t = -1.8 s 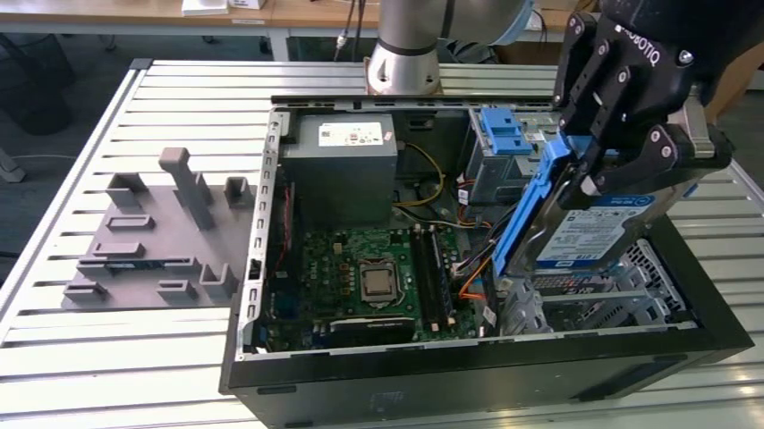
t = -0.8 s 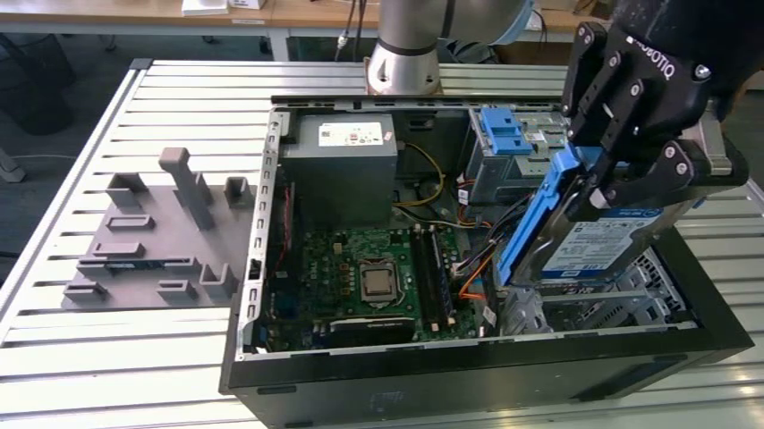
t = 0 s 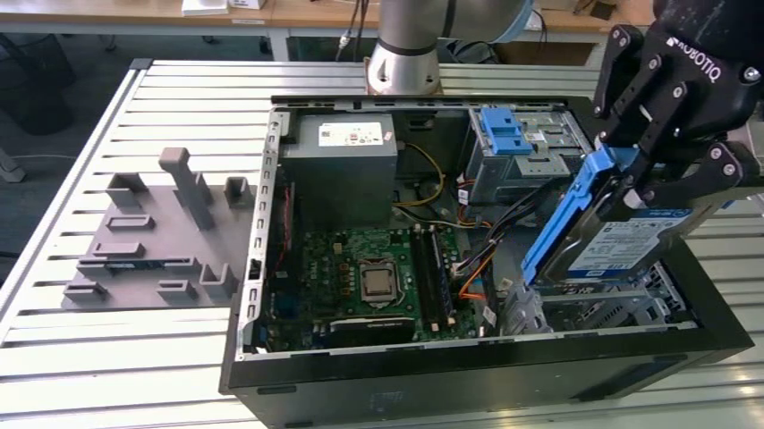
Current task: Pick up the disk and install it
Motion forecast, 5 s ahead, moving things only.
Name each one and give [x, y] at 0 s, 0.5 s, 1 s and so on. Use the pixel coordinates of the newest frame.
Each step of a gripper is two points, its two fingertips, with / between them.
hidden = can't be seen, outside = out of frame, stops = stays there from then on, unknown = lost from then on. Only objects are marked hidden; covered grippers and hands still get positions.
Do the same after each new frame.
hard disk in blue caddy: [628, 222] [637, 223] [640, 226] [640, 229] [637, 231] [635, 233] [633, 234] [630, 238] [627, 241] [624, 245] [621, 249]
gripper: [596, 184]/[611, 212] [605, 185]/[620, 213] [609, 188]/[625, 216] [609, 190]/[625, 218] [608, 193]/[623, 221] [606, 195]/[621, 222] [605, 197]/[621, 225] [604, 200]/[619, 227] [600, 205]/[615, 232] [596, 210]/[610, 237] [593, 215]/[607, 242]

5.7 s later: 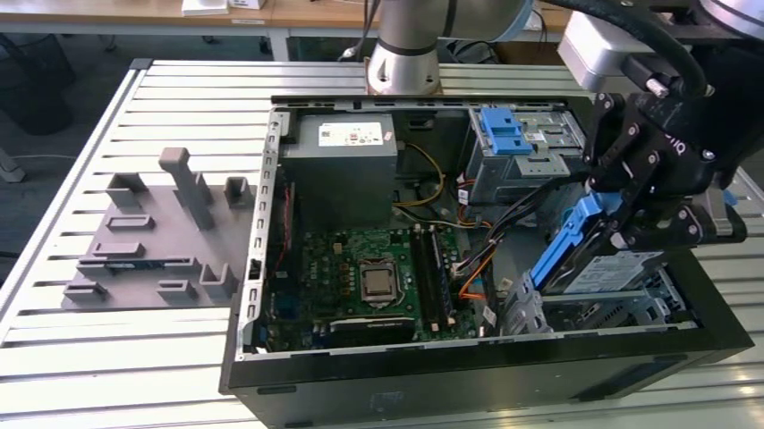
hard disk in blue caddy: [617, 254] [615, 257] [612, 260] [611, 261] [592, 283] [577, 305] stops
gripper: [589, 220]/[602, 247] [586, 225]/[599, 252] [582, 230]/[594, 256] [580, 233]/[592, 259] [580, 233]/[592, 259] [577, 231]/[592, 265] [575, 241]/[586, 266] [574, 256]/[577, 263] stops

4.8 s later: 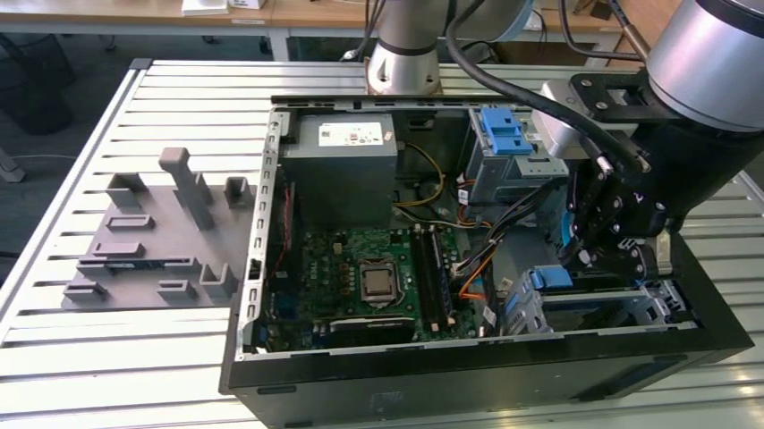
gripper: [574, 261]/[574, 262] [574, 261]/[574, 262] [584, 260]/[584, 261] [603, 256]/[603, 256] [621, 252]/[622, 253] [626, 246]/[626, 246] [623, 232]/[623, 233] [623, 221]/[623, 221] stops

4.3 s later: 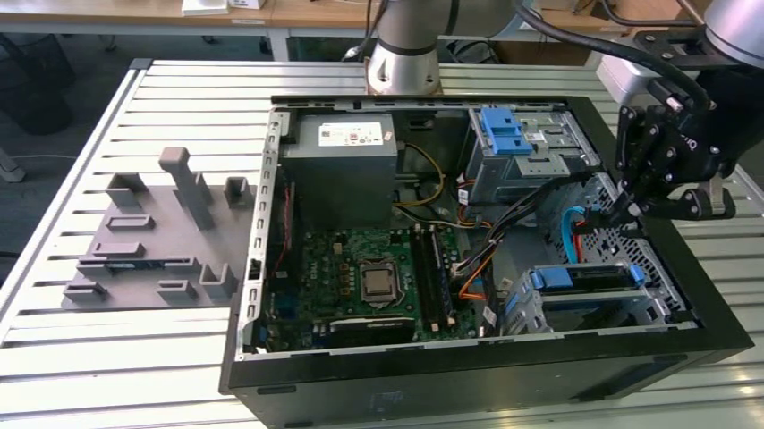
gripper: [621, 217]/[621, 218] [621, 218]/[621, 219] [618, 216]/[622, 222] [612, 210]/[618, 221] [605, 202]/[615, 218] [603, 207]/[613, 223] [603, 212]/[612, 227] [606, 217]/[609, 222] [599, 215]/[602, 220] [599, 221]/[602, 227] [602, 230]/[605, 236]

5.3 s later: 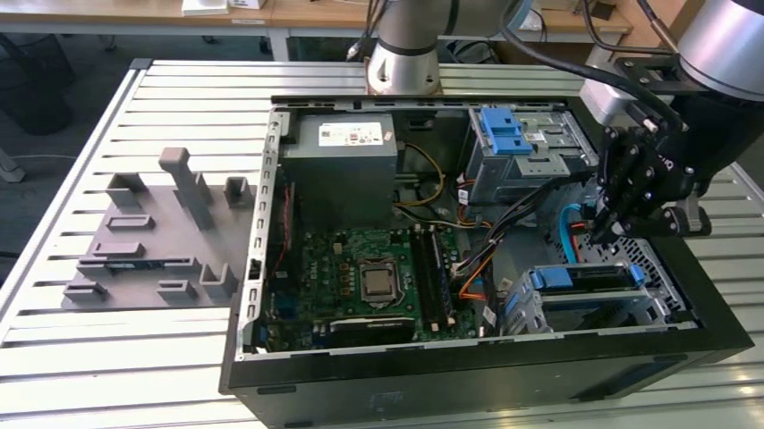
black SATA power connector: [600, 235] [602, 242] [605, 250] [608, 257] [608, 261] [609, 264] stops
gripper: [603, 232]/[606, 237] [604, 235]/[607, 241] [607, 244]/[610, 250] [609, 250]/[612, 256] [608, 252]/[611, 258] [609, 255]/[611, 261] [609, 258]/[612, 263] stops

